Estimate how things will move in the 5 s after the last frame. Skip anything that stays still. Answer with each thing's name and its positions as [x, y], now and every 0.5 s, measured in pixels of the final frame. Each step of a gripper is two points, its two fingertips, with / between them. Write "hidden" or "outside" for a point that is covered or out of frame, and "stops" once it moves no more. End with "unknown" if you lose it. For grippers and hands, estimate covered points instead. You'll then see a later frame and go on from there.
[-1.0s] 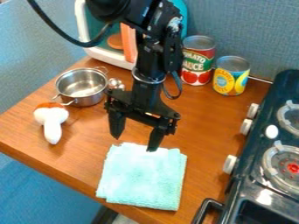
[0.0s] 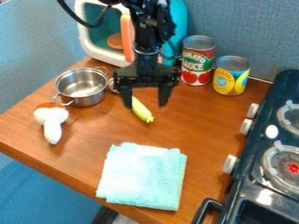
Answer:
metal spoon with yellow handle: [132, 101] [132, 101] [132, 101] [132, 101] [132, 101] [131, 102] [130, 105] [140, 108] [163, 114] [189, 103] [192, 111]
black robot gripper: [129, 108]/[162, 106] [135, 106]/[164, 100] [135, 106]/[160, 100] [130, 109]/[151, 105] [132, 112]/[148, 108] [132, 114]/[144, 110] [131, 117]/[144, 113] [141, 121]/[154, 117] [156, 130]/[172, 127] [175, 118]/[195, 122] [178, 123]/[196, 129]

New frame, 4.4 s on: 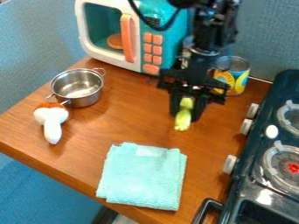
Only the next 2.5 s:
metal spoon with yellow handle: [188, 101] [192, 109] [196, 117] [197, 122] [198, 125] [198, 127]
black robot gripper: [174, 116]/[194, 121] [178, 122]/[196, 127] [181, 127]/[197, 134] [164, 117]/[183, 126] [134, 97]/[159, 108] [109, 81]/[141, 94]

